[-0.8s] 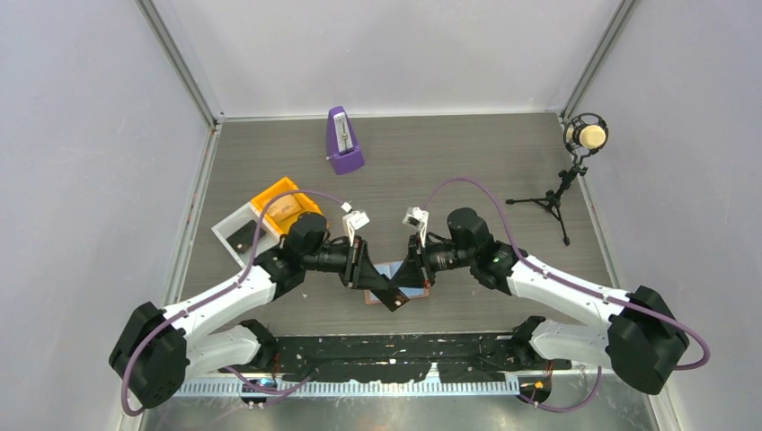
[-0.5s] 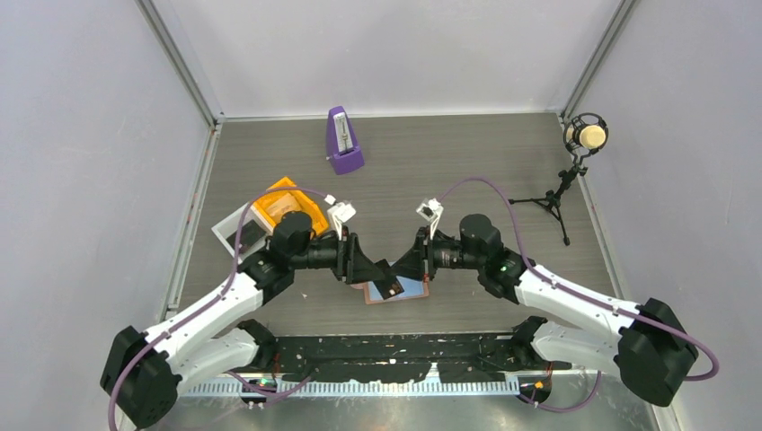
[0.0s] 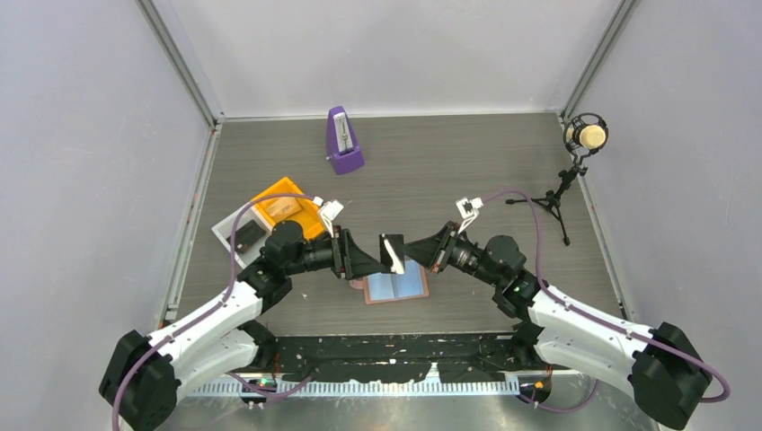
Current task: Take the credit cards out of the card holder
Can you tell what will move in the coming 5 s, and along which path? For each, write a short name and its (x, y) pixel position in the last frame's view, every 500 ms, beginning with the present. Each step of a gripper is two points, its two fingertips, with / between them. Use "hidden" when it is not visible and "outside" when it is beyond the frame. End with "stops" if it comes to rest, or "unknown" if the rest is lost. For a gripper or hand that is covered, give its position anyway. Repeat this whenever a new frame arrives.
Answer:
black credit card: (392, 254) (406, 237) (417, 232) (420, 233) (421, 232) (409, 251) (399, 279) (396, 270) (396, 251) (396, 247) (361, 217)
robot's left gripper: (377, 262)/(384, 266) (391, 253)/(395, 253) (399, 242)/(399, 242) (401, 242)/(401, 241) (402, 239)/(402, 239) (389, 254)/(389, 254) (380, 277)/(380, 277) (368, 260)/(372, 264) (372, 252)/(375, 255) (379, 248)/(379, 248) (357, 227)/(357, 227)
robot's right gripper: (401, 246)/(401, 246) (417, 233)/(417, 233) (429, 229)/(429, 230) (431, 231)/(431, 231) (431, 231)/(431, 232) (421, 246)/(433, 234) (407, 273)/(410, 266) (406, 261)/(406, 261) (409, 244)/(409, 244) (408, 240)/(408, 240) (409, 246)/(413, 242)

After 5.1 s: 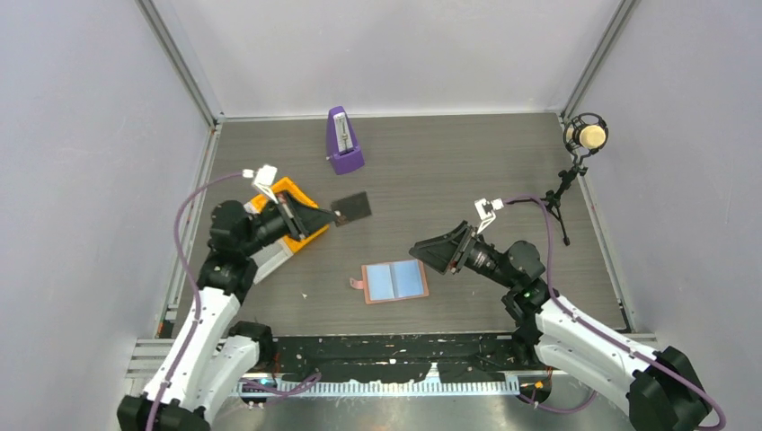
black credit card: (350, 208) (276, 213) (249, 220) (239, 228) (241, 231) (242, 229) (244, 228) (245, 230) (245, 233) (245, 235) hidden
robot's left gripper: (335, 214)/(336, 214) (264, 214)/(264, 214) (232, 225)/(232, 224) (231, 228)/(231, 228) (232, 231)/(232, 230) (231, 228)/(231, 228) (232, 226)/(233, 224) (228, 226)/(231, 221) (227, 219)/(231, 213) (282, 205)/(291, 203) (312, 254)/(326, 259)
robot's right gripper: (411, 249)/(416, 243) (409, 259)/(416, 253) (406, 269)/(413, 261) (406, 270)/(411, 262) (405, 268)/(411, 261) (405, 265)/(410, 260) (405, 265)/(410, 259) (407, 265)/(411, 259) (406, 264)/(416, 259) (430, 238)/(456, 230) (458, 237)/(488, 229)

